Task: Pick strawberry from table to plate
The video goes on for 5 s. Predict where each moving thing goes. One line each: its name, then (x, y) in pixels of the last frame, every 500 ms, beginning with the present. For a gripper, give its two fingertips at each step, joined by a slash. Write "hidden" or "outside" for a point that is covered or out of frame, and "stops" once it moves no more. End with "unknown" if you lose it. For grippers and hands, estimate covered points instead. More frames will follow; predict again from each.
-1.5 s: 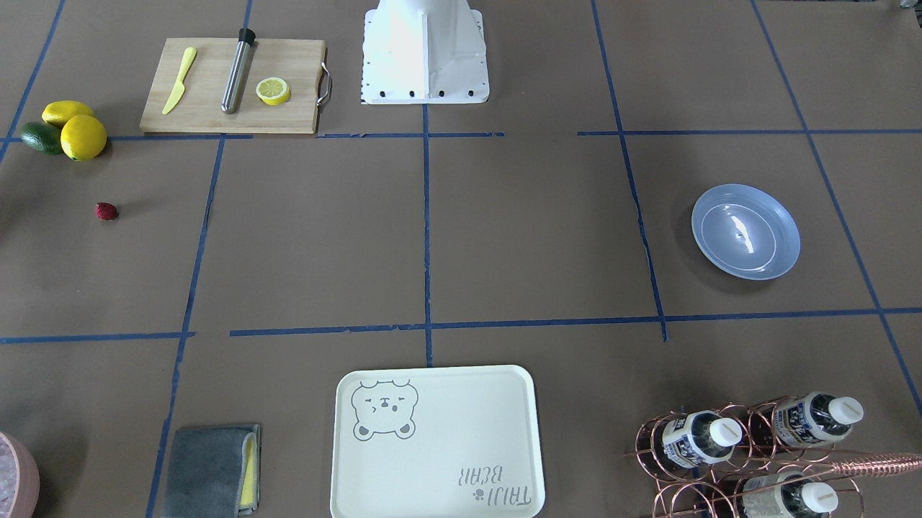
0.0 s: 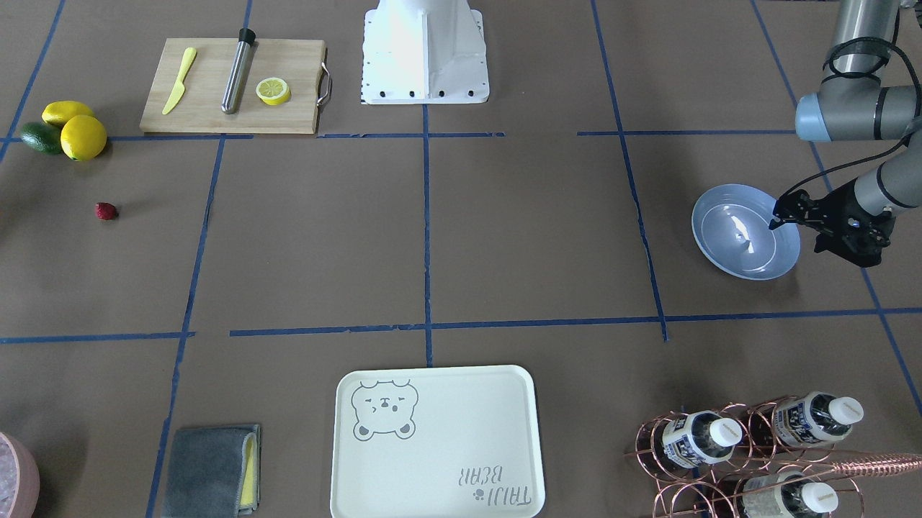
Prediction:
blue plate: (745, 232) (741, 230) (736, 228) (714, 224) (617, 209) (541, 202) (490, 202) (440, 203) (424, 203) stops
robot's left gripper: (812, 247)/(771, 226) (802, 249)/(763, 229) (790, 250)/(765, 237) (767, 245)/(762, 242) (698, 223)/(695, 222) (529, 197)/(527, 197) (478, 203)/(476, 202) (473, 205)/(470, 204) (482, 206)/(464, 201) (498, 218)/(470, 210) (502, 223)/(474, 215)
robot's right gripper: outside outside outside outside outside outside outside outside outside (65, 218)/(12, 225) (120, 215)/(70, 219)

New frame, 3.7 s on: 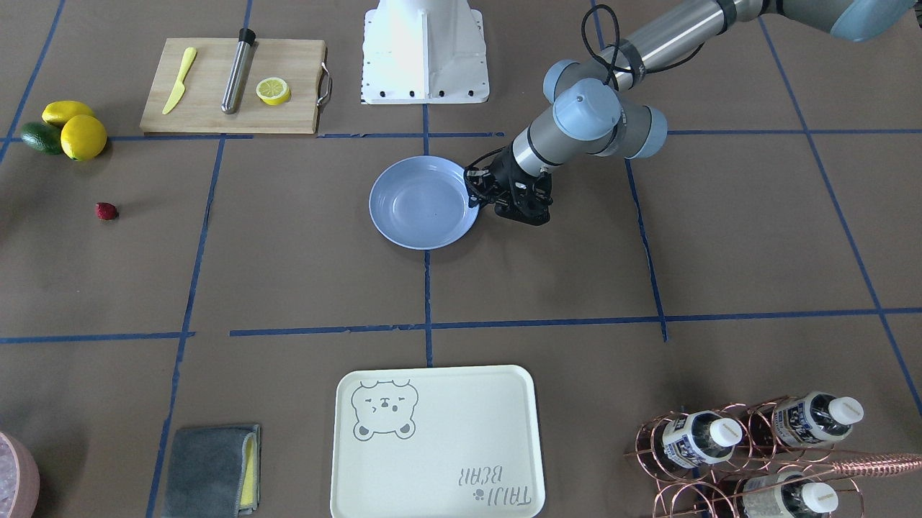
red strawberry: (107, 211) (107, 211) (107, 211) (107, 211) (107, 210) (108, 208) (123, 207) (225, 207) (323, 199) (384, 192) (412, 200)
robot's left gripper: (474, 205)/(469, 204) (488, 209)/(463, 202) (500, 221)/(472, 213) (503, 223)/(475, 216) (503, 224)/(475, 216) (503, 224)/(475, 216) (505, 222)/(476, 213) (545, 226)/(516, 216) (617, 253)/(587, 241) (644, 260)/(613, 248) (644, 260)/(613, 248)
robot's right gripper: outside (19, 233)/outside (82, 215)/(31, 221) (128, 215)/(79, 218) (131, 214)/(87, 217) (115, 213)/(98, 214) (128, 208)/(111, 209) (218, 216)/(203, 216) (339, 202)/(323, 201) (406, 200)/(391, 198) (428, 207)/(413, 204)

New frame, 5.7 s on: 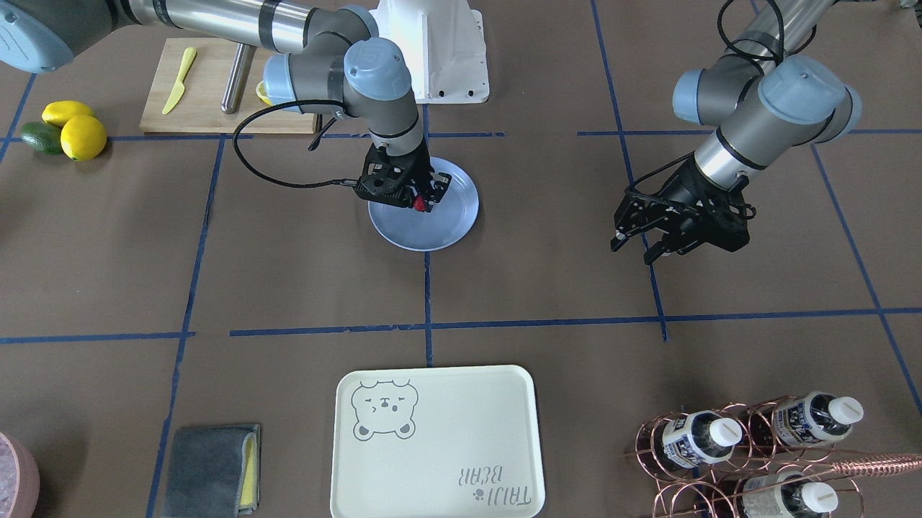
robot's left gripper: (643, 260)/(612, 248) (642, 260)/(612, 248) (642, 260)/(611, 247) (642, 260)/(611, 247) (652, 262)/(621, 250) (750, 280)/(714, 267) (901, 271)/(859, 256) outside outside outside outside
robot's right gripper: (431, 209)/(415, 206) (430, 211)/(415, 208) (434, 211)/(419, 208) (444, 211)/(410, 204) (431, 208)/(385, 199) (284, 223)/(234, 217) (62, 234)/(3, 235) outside outside stops

